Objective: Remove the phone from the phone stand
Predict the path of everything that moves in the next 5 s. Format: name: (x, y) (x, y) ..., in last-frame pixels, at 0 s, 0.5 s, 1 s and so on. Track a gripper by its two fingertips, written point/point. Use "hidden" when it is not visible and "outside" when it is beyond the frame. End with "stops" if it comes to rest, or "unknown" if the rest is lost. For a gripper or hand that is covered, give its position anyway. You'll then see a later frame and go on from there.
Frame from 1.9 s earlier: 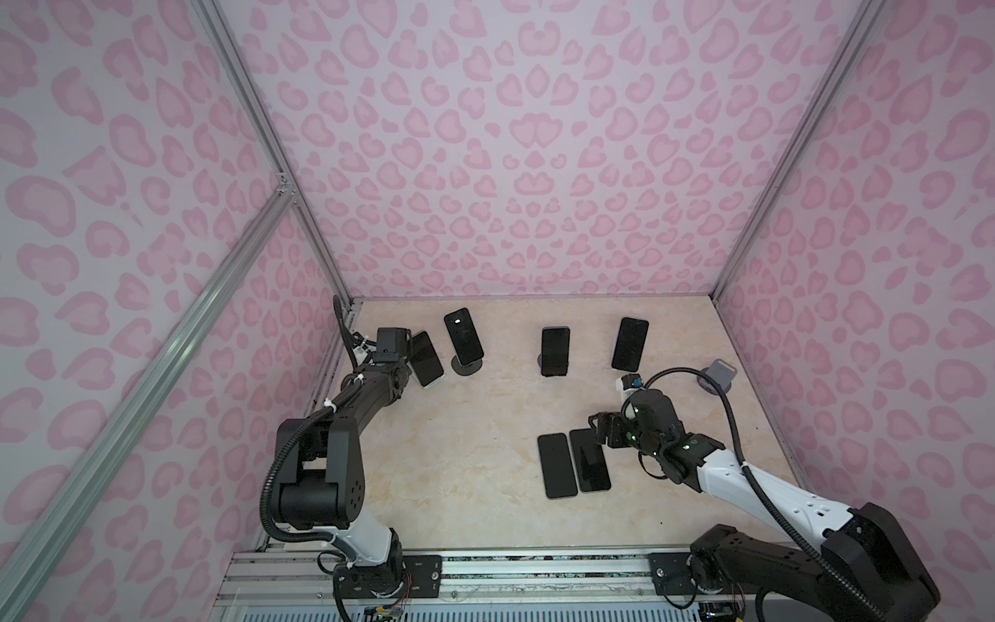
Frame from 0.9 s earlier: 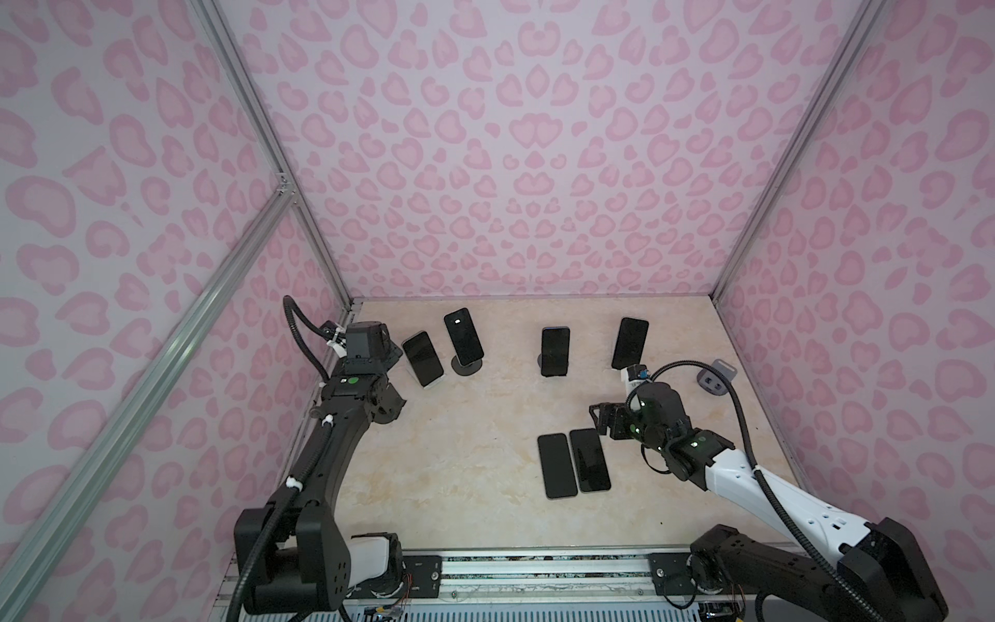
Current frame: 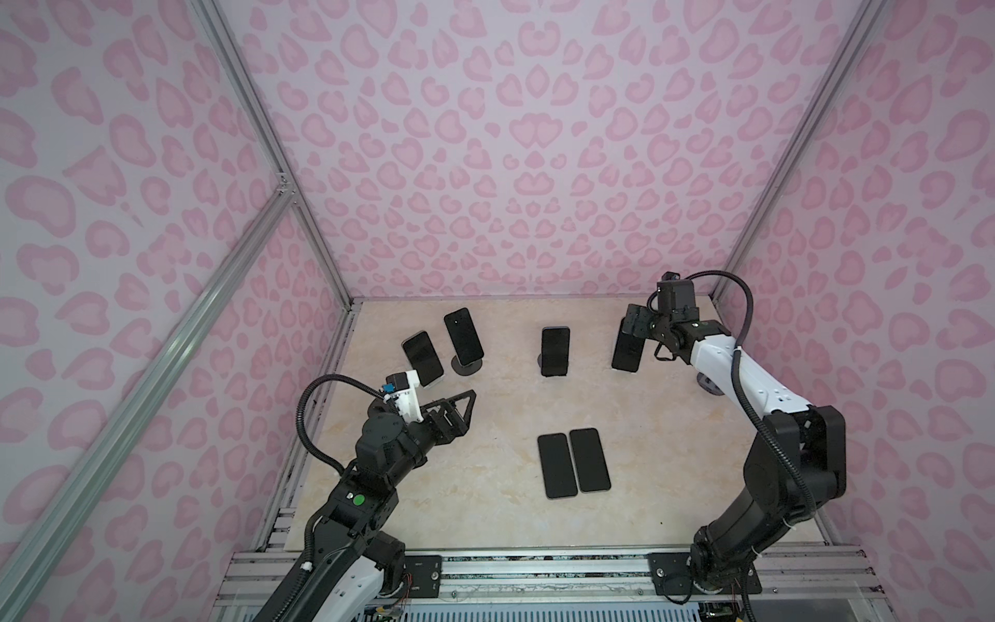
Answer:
black smartphone: (630, 344) (630, 344) (630, 344) (630, 344) (630, 344) (630, 337) (627, 342) (624, 384) (633, 441) (630, 454) (631, 460)
robot's left gripper: (447, 400)/(475, 394) (456, 408)/(483, 403) (459, 408)/(486, 404) (460, 407)/(487, 403) (460, 407)/(487, 403) (460, 406)/(487, 403) (442, 406)/(471, 397) (421, 421)/(451, 406) stops
robot's right gripper: (628, 317)/(666, 324) (620, 313)/(656, 319) (615, 320)/(650, 326) (616, 327)/(646, 332) (617, 328)/(643, 333) (619, 321)/(646, 325) (615, 325)/(644, 328) (612, 362)/(642, 362) (617, 425)/(647, 425) (612, 434)/(641, 433) (612, 440)/(640, 441)

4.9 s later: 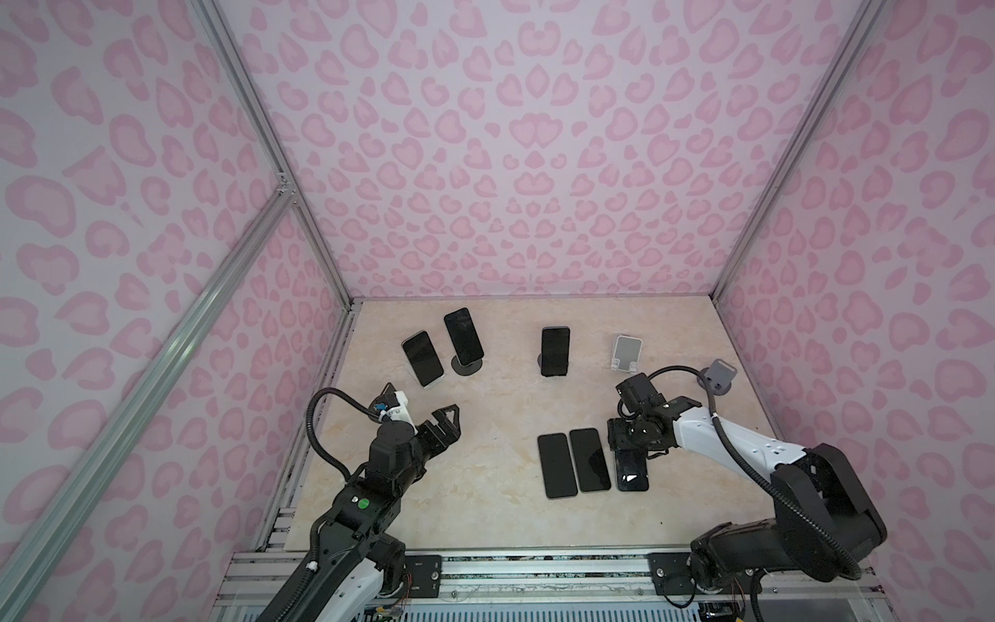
robot's left gripper: (428, 425)/(457, 407) (429, 420)/(458, 402) (431, 419)/(460, 400) (433, 423)/(461, 403) (433, 426)/(461, 406) (433, 418)/(461, 398) (419, 416)/(450, 397) (431, 413)/(460, 392) (417, 421)/(446, 399) (408, 425)/(436, 402) (402, 434)/(426, 411)
robot's right gripper: (611, 440)/(640, 440) (609, 442)/(637, 442) (607, 438)/(635, 438) (604, 437)/(634, 438) (600, 438)/(630, 439) (602, 421)/(634, 425) (609, 404)/(641, 406) (628, 406)/(664, 411) (638, 406)/(667, 411) (617, 407)/(647, 411) (582, 379)/(619, 380)

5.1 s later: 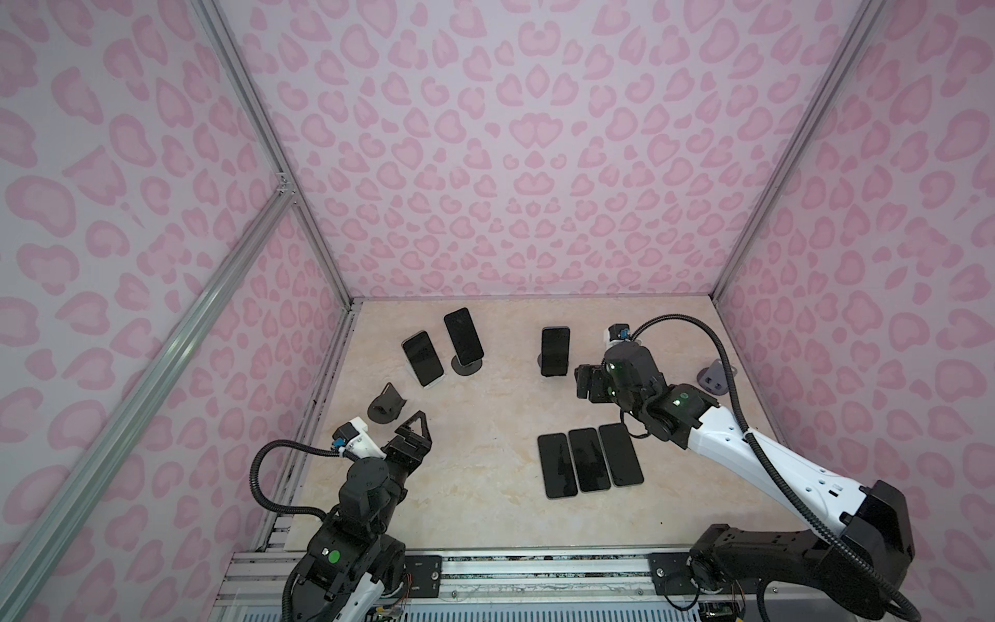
black smartphone: (555, 351) (555, 351) (555, 351) (555, 351) (555, 351) (555, 351) (555, 351) (555, 350) (556, 348) (563, 359) (554, 379)
robot's right gripper: (576, 372)/(613, 372) (555, 357)/(592, 355) (543, 339)/(583, 335) (537, 316)/(576, 316) (535, 326)/(572, 325) (538, 330)/(575, 330) (541, 335)/(574, 336) (542, 339)/(569, 340) (542, 333)/(569, 333) (551, 344)/(580, 341) (536, 367)/(566, 360)

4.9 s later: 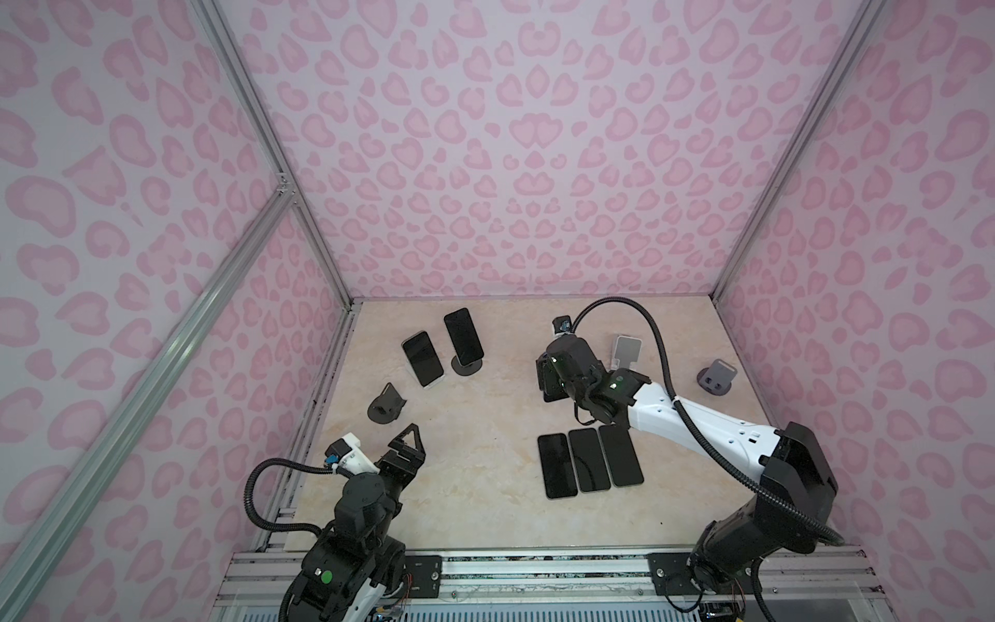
black smartphone: (554, 376) (552, 395) (535, 420) (519, 443) (514, 456) (517, 461) stops
robot's left gripper: (394, 450)/(415, 425) (388, 446)/(410, 423) (405, 433)/(431, 409) (403, 433)/(427, 414) (414, 441)/(436, 421) stops
robot's right gripper: (539, 363)/(569, 357) (537, 380)/(568, 374) (529, 400)/(561, 394) (502, 429)/(533, 422) (497, 438)/(528, 432) (499, 446)/(528, 439) (500, 442)/(530, 438) (500, 441)/(529, 438) (494, 446)/(523, 443) (501, 452)/(529, 448) (502, 449)/(530, 445)

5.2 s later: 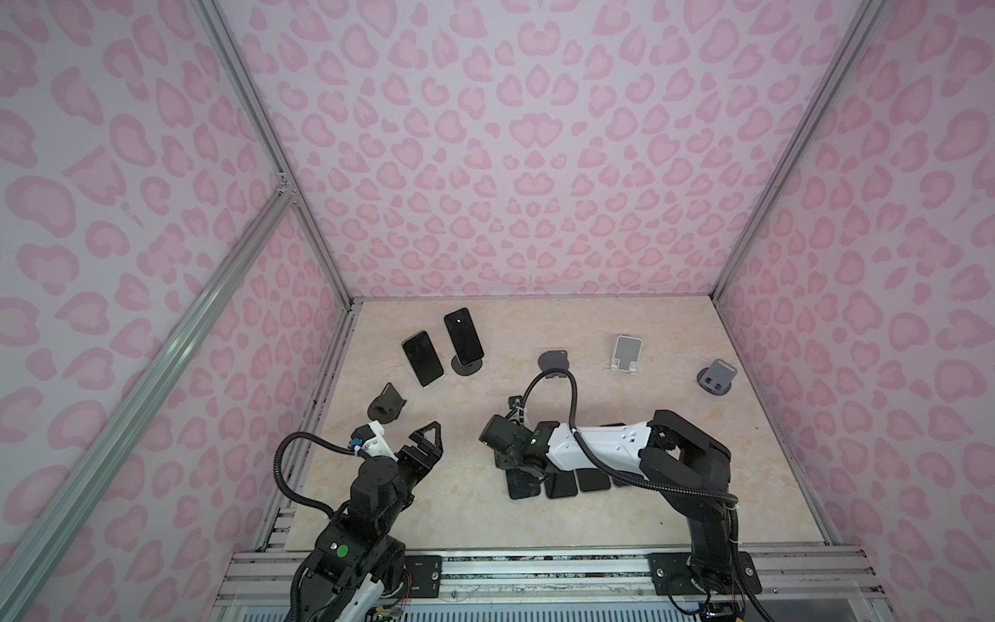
robot's left gripper: (416, 447)/(438, 424) (417, 444)/(438, 421) (419, 439)/(441, 416) (418, 422)/(442, 401) (398, 382)/(433, 354) (405, 395)/(442, 372) (390, 417)/(425, 393) (391, 425)/(425, 401) stops
robot's right gripper: (502, 448)/(531, 445) (502, 448)/(531, 445) (502, 447)/(532, 444) (503, 434)/(538, 430) (533, 422)/(570, 411) (491, 377)/(526, 361) (463, 346)/(496, 330) (454, 349)/(484, 332) (450, 350)/(480, 334) stops

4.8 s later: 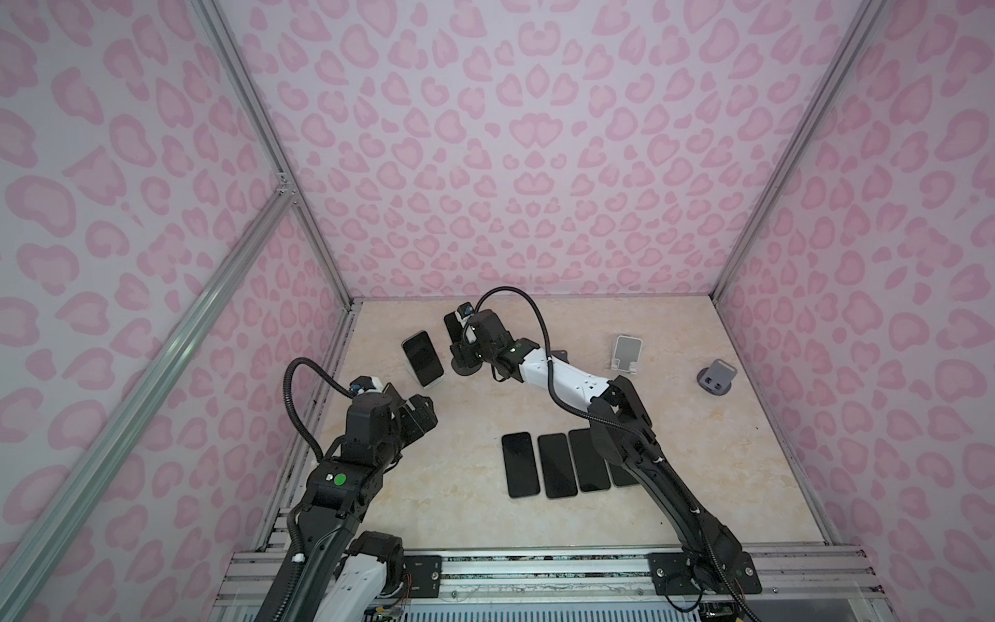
black smartphone: (463, 336) (462, 337) (465, 337) (471, 336) (483, 351) (487, 389) (483, 420) (478, 450) (478, 462) stops
robot's left gripper: (396, 422)/(430, 400) (395, 422)/(429, 400) (393, 421)/(428, 400) (390, 420)/(425, 399) (384, 430)/(419, 409) (372, 446)/(405, 422) (367, 451)/(398, 426) (376, 454)/(405, 428) stops
robot's right gripper: (450, 349)/(476, 336) (450, 351)/(472, 339) (455, 352)/(476, 340) (459, 347)/(482, 335) (470, 362)/(497, 352) (470, 407)/(499, 398) (469, 446)/(499, 438) (467, 472)/(496, 465) (464, 477)/(493, 470) (467, 482)/(496, 475) (469, 483)/(498, 476)

